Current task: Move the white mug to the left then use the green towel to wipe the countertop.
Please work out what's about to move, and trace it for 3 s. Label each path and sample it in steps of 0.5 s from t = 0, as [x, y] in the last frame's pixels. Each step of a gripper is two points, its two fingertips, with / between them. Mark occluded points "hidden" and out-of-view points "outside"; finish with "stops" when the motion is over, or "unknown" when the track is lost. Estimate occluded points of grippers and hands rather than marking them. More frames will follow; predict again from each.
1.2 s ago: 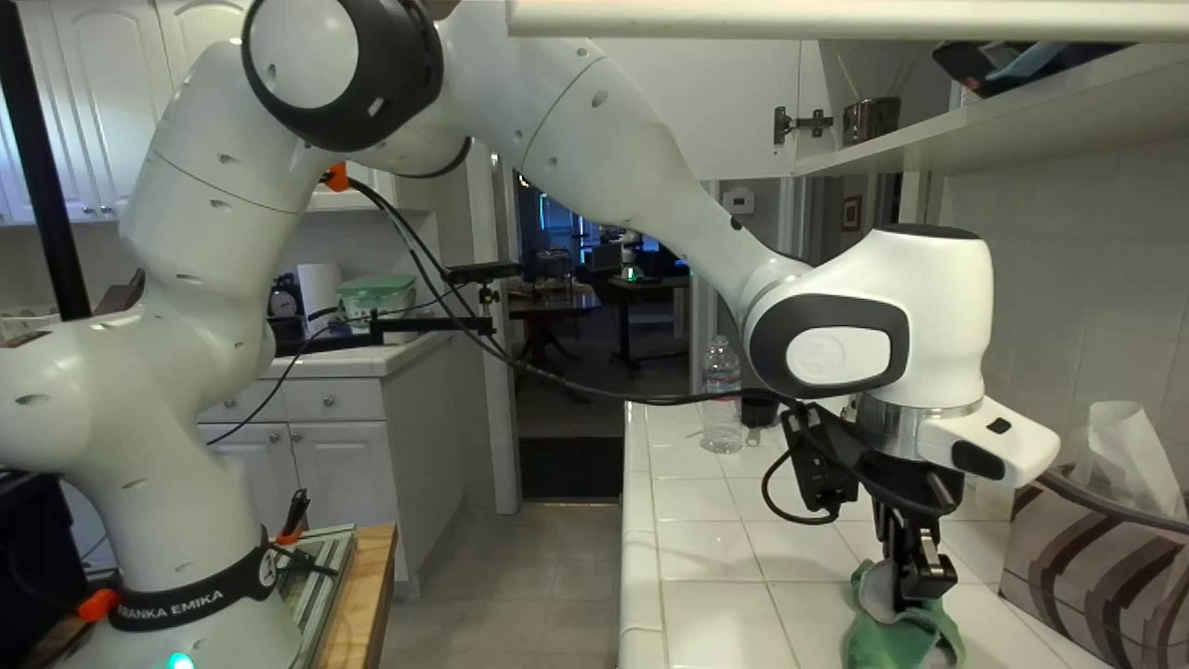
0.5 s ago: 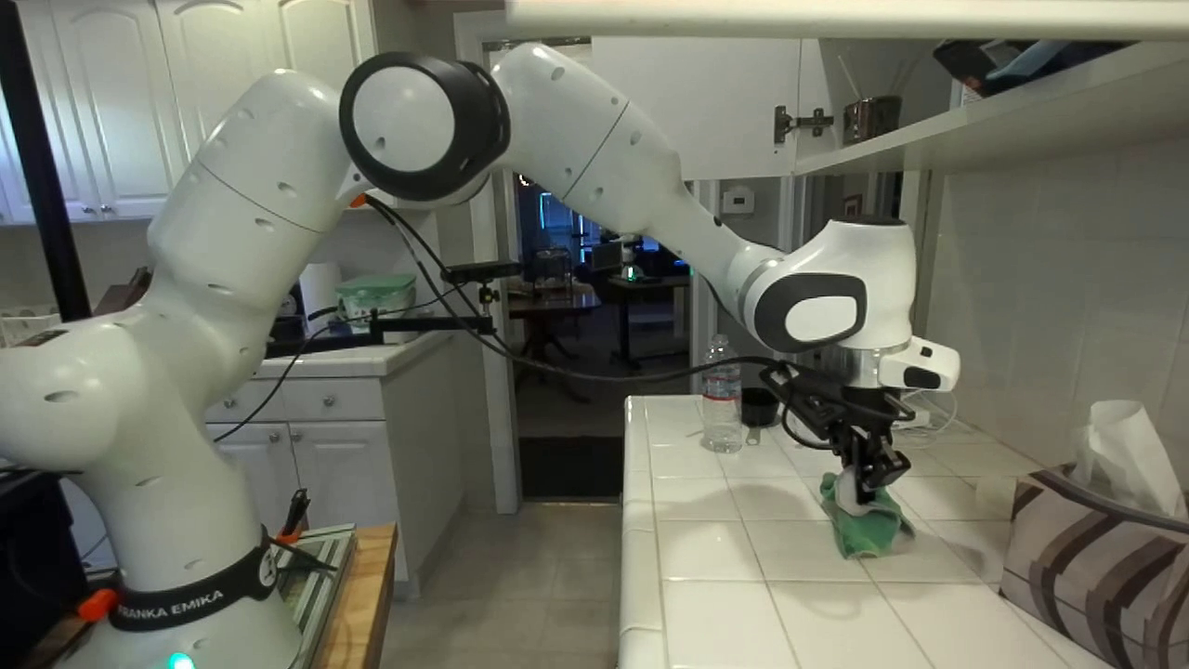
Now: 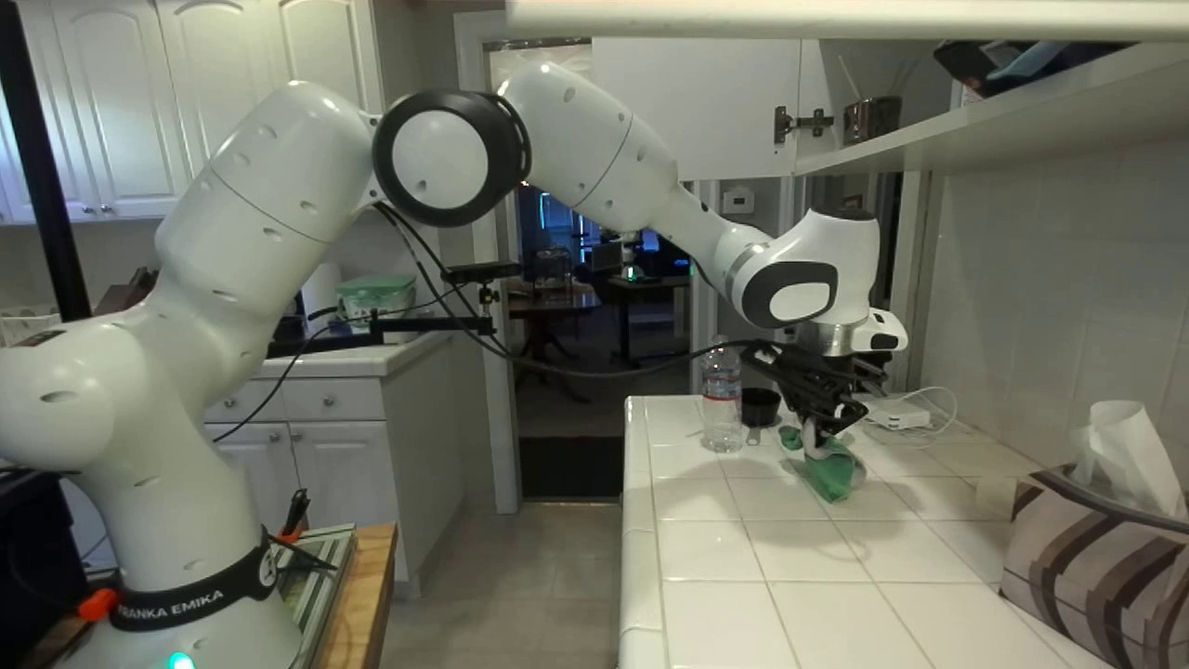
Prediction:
green towel: [823, 461] [801, 475] [830, 498] [843, 546] [842, 591] [830, 603] [823, 610]
gripper: [818, 447]/[809, 441] [781, 469]/[771, 463] [820, 500]/[810, 493] [832, 552]/[824, 542] [830, 589]/[825, 576] [798, 604]/[794, 566] [772, 510]/[743, 478]

